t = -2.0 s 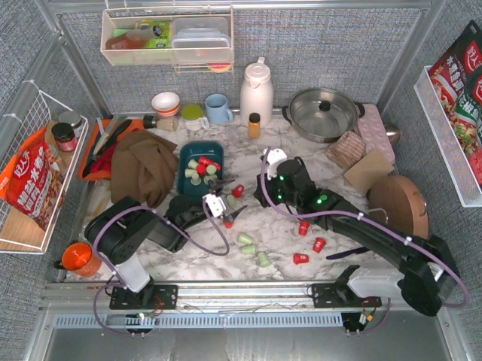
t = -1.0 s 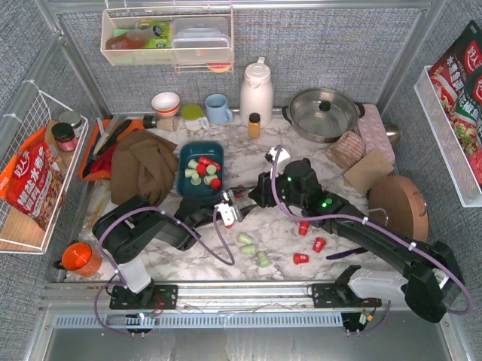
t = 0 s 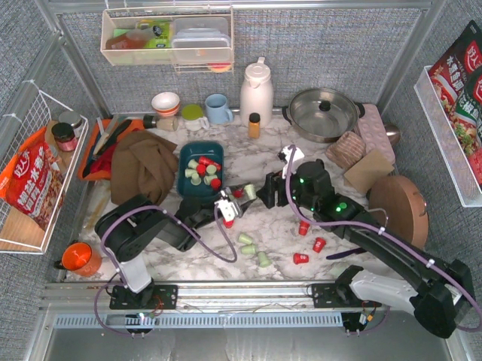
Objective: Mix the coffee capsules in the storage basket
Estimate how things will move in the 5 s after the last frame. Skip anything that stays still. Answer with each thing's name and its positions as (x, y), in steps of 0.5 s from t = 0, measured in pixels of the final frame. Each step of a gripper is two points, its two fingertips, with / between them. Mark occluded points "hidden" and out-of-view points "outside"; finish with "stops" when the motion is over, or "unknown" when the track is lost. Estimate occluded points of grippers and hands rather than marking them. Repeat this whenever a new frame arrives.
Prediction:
pale green coffee capsule: (250, 192) (221, 154) hidden (203, 161) stops
red coffee capsule: (228, 222) (228, 222) (228, 222) (228, 222) hidden hidden hidden hidden (258, 196) (255, 195) (253, 193)
robot's left gripper: (250, 184)/(257, 197) (207, 154)/(219, 158) (190, 150)/(214, 154) (178, 161)/(203, 163) (177, 161)/(202, 163) (178, 163)/(202, 165) (180, 163)/(204, 166) (209, 171)/(228, 188) (247, 179)/(257, 205) (255, 187)/(260, 202) (257, 190)/(259, 197)
robot's right gripper: (257, 192)/(271, 185) (262, 195)/(277, 188) (248, 211)/(261, 203) (225, 221)/(236, 211) (221, 221)/(231, 211) (223, 220)/(233, 211) (227, 221)/(234, 214) (245, 204)/(253, 198) (254, 198)/(263, 193) (252, 196)/(260, 191) (248, 197)/(262, 189)

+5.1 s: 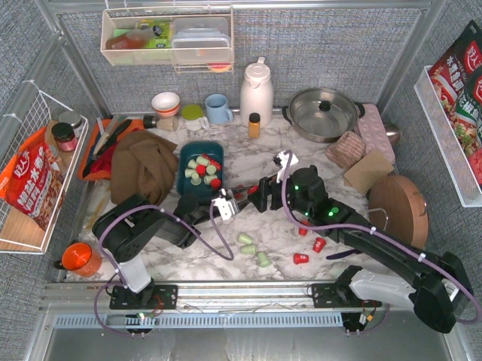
red coffee capsule: (253, 192) (217, 159) hidden hidden (206, 158) stops
pale green coffee capsule: hidden (231, 201) (231, 201) hidden hidden hidden hidden (256, 195) (254, 195) (236, 185) (198, 164)
robot's left gripper: (256, 188)/(259, 196) (214, 155)/(220, 158) (194, 159)/(215, 160) (179, 161)/(202, 163) (180, 162)/(203, 165) (200, 167)/(222, 180) (246, 176)/(258, 201) (260, 184)/(266, 202) (261, 188)/(265, 199) (237, 177)/(244, 186) (207, 176)/(217, 178)
robot's right gripper: (249, 196)/(264, 187) (259, 196)/(276, 187) (241, 209)/(254, 199) (224, 202)/(234, 193) (225, 199)/(231, 194) (240, 194)/(245, 191) (256, 190)/(262, 186) (254, 190)/(260, 186) (253, 191)/(258, 188) (259, 189)/(271, 183) (261, 191)/(275, 185)

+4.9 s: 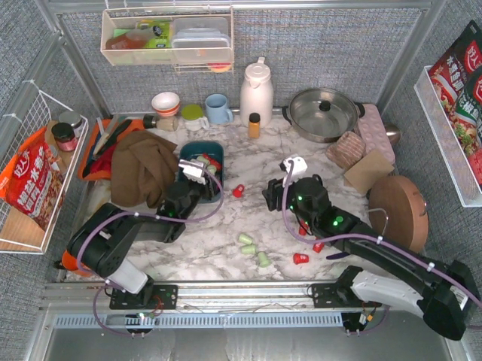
pale green coffee capsule: (198, 164) hidden hidden hidden hidden (198, 186) (198, 186) (198, 186) (198, 186) hidden hidden
pale green coffee capsule: (246, 238) (246, 238) (246, 238) hidden hidden (264, 194) (262, 191) (260, 193) (247, 186) (211, 165) hidden
robot's left gripper: (210, 174)/(219, 177) (188, 178)/(208, 178) (192, 172)/(216, 176) (189, 169)/(214, 173) (193, 167)/(218, 172) (240, 185)/(253, 210) (256, 181)/(269, 207) (262, 185)/(271, 206) (261, 187)/(269, 201) (213, 162)/(227, 169) (191, 175)/(205, 176)
robot's right gripper: (263, 190)/(276, 184) (247, 206)/(262, 197) (241, 235)/(251, 222) (240, 241)/(245, 233) (244, 230)/(248, 224) (263, 193)/(269, 190) (259, 192)/(264, 190) (256, 193)/(261, 191) (256, 195)/(265, 191) (265, 192)/(276, 187) (246, 226)/(256, 215)

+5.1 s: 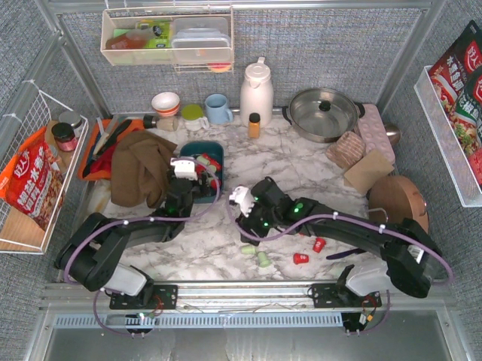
pale green coffee capsule: (249, 249) hidden hidden hidden hidden (256, 197) (252, 200) (252, 203) (233, 187) hidden hidden
robot's left gripper: (185, 176)/(207, 176) (167, 177)/(193, 173) (161, 178)/(187, 174) (167, 175)/(193, 174) (225, 177)/(243, 198) (251, 184)/(262, 210) (258, 190)/(264, 207) (259, 192)/(264, 207) (245, 183)/(253, 196) (200, 163)/(212, 166) (187, 177)/(198, 173)
robot's right gripper: (241, 239)/(248, 225) (247, 257)/(246, 243) (245, 254)/(244, 244) (246, 237)/(246, 231) (266, 196)/(271, 194) (252, 195)/(256, 193) (248, 200)/(251, 198) (248, 201)/(251, 198) (255, 199)/(263, 192) (263, 203)/(274, 196) (256, 224)/(267, 215)

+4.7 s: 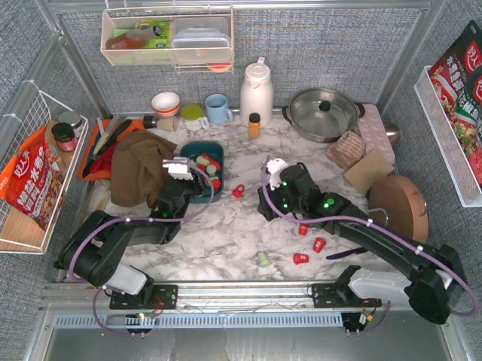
pale green coffee capsule: (264, 259) (264, 259) (264, 259) (264, 259) (265, 254) (266, 249) hidden hidden hidden (222, 179) hidden
robot's left gripper: (192, 171)/(205, 171) (179, 180)/(196, 173) (179, 173)/(202, 166) (176, 169)/(200, 164) (176, 171)/(200, 167) (203, 175)/(225, 185) (247, 192)/(255, 219) (262, 193)/(269, 222) (259, 197)/(264, 212) (217, 166)/(229, 174) (197, 164)/(210, 165)
robot's right gripper: (259, 209)/(270, 201) (257, 231)/(269, 222) (257, 236)/(269, 230) (254, 249)/(266, 243) (262, 255)/(267, 252) (257, 227)/(263, 225) (254, 199)/(261, 197) (252, 199)/(258, 197) (249, 202)/(256, 199) (257, 183)/(271, 181) (237, 181)/(250, 183)

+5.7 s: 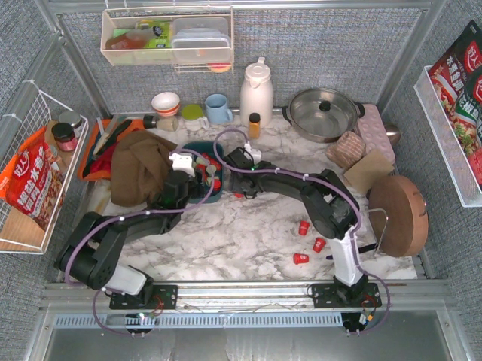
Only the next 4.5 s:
red coffee capsule: (238, 191) (242, 192) (247, 193) (251, 195) (249, 194) (246, 194) (218, 164) hidden (207, 156) (209, 153)
robot's left gripper: (187, 180)/(205, 180) (181, 173)/(205, 173) (200, 176)/(221, 185) (239, 189)/(249, 214) (248, 187)/(257, 212) (249, 191)/(254, 203) (211, 155)/(223, 162) (204, 145)/(215, 149) (195, 146)/(217, 150) (208, 156)/(230, 166)
robot's right gripper: (233, 189)/(246, 191) (237, 189)/(246, 189) (242, 189)/(250, 188) (248, 192)/(254, 190) (244, 198)/(250, 195) (244, 196)/(251, 193) (267, 186)/(281, 182) (282, 193)/(298, 190) (291, 210)/(307, 207) (295, 239)/(310, 238)

